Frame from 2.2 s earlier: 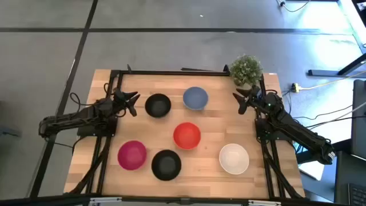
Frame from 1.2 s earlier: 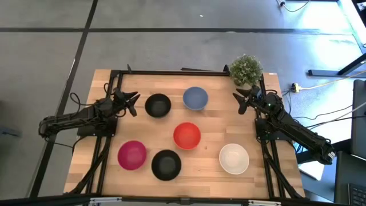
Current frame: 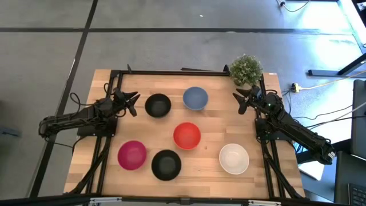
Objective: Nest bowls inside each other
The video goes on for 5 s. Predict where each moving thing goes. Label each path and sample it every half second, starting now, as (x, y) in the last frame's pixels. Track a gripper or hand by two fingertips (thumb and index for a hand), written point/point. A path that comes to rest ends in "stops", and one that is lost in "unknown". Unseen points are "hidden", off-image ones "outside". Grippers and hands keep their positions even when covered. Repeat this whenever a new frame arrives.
robot's right gripper: (233, 93)/(236, 89) (233, 93)/(236, 89) (233, 93)/(236, 89) (233, 93)/(236, 89) (233, 93)/(236, 89) (233, 93)/(236, 89) (234, 95)/(236, 90) (240, 93)/(242, 88) (244, 89)/(245, 83) (242, 93)/(243, 87) (240, 95)/(241, 89)

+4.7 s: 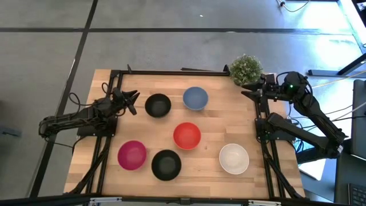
robot's right gripper: (241, 92)/(241, 87) (240, 99)/(241, 94) (243, 106)/(243, 100) (244, 124)/(244, 118) (240, 140)/(239, 133) (236, 148)/(236, 142) (236, 148)/(236, 141) (232, 149)/(233, 143) (229, 149)/(230, 146) (229, 148)/(229, 147) (228, 146)/(228, 146)

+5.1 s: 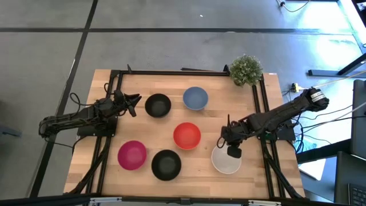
white bowl: (226, 158) (217, 148) (207, 140) (192, 134) (189, 136) stops
hand on the left: outside outside outside outside outside outside (39, 43)/(38, 47) (83, 45)/(82, 50) (132, 55)/(131, 60) (177, 52)/(175, 56) (220, 49)/(217, 53)
hand on the right: outside outside outside outside outside outside (68, 4)/(66, 7) (122, 7)/(120, 11) (151, 11)/(149, 15) (191, 10)/(189, 14) (218, 3)/(217, 6)
robot's right gripper: (228, 145)/(228, 145) (221, 137)/(221, 137) (207, 126)/(207, 126) (191, 120)/(191, 120) (186, 123)/(186, 123) (185, 124)/(184, 120) (184, 122)/(183, 118) (182, 124)/(182, 124) (178, 124)/(178, 124) (176, 127)/(176, 127) (176, 129)/(176, 129)

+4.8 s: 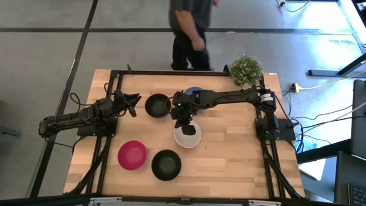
blue bowl: (196, 98) (196, 98) (196, 98) (196, 98) (196, 98) (194, 99) (193, 99) (191, 99) (189, 114) (186, 123) (185, 128)
hand on the left: (204, 45)/(202, 49) (244, 55)/(241, 58) (252, 46)/(248, 48) (273, 44)/(270, 46) (285, 61)/(281, 64) outside outside outside outside outside outside
hand on the right: (218, 3)/(217, 6) outside outside (313, 21)/(308, 24) outside outside outside outside outside outside outside
robot's right gripper: (176, 128)/(176, 128) (176, 131)/(176, 131) (177, 119)/(177, 118) (190, 111)/(190, 106) (193, 114)/(193, 109) (191, 112)/(191, 111) (191, 109)/(191, 108) (192, 108)/(192, 108) (190, 127)/(190, 126) (186, 137)/(186, 136) (185, 142)/(185, 141)

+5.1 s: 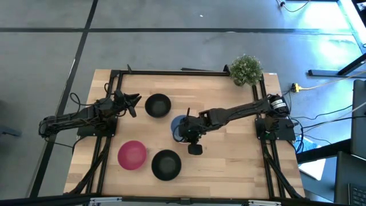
robot's left gripper: (140, 95)/(142, 97) (140, 95)/(142, 97) (140, 95)/(142, 97) (140, 95)/(142, 97) (141, 95)/(142, 97) (138, 88)/(140, 91) (138, 88)/(141, 90) (146, 92)/(148, 95) (151, 93)/(153, 95) (151, 91)/(153, 93) (151, 95)/(153, 97)
robot's right gripper: (185, 142)/(185, 141) (184, 144)/(184, 140) (177, 133)/(177, 128) (173, 114)/(172, 110) (166, 110)/(166, 106) (170, 107)/(170, 102) (183, 103)/(183, 99) (188, 100)/(188, 96) (187, 96)/(187, 91) stops

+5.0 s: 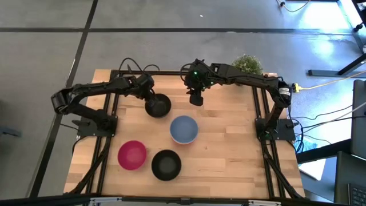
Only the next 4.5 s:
black bowl: (158, 106) (158, 106) (159, 106) (164, 103) (171, 107) (179, 118) (182, 123) (185, 128) stops
robot's left gripper: (151, 95)/(153, 97) (152, 97)/(154, 99) (153, 98)/(153, 98) (157, 97)/(157, 97) (168, 95)/(168, 95) (180, 106)/(180, 106) (182, 116)/(182, 116) (184, 115)/(184, 115) (187, 113)/(188, 115) (187, 110)/(188, 113)
robot's right gripper: (187, 94)/(188, 89) (187, 92)/(188, 88) (188, 91)/(188, 87) (198, 89)/(199, 85) (207, 84)/(208, 80) stops

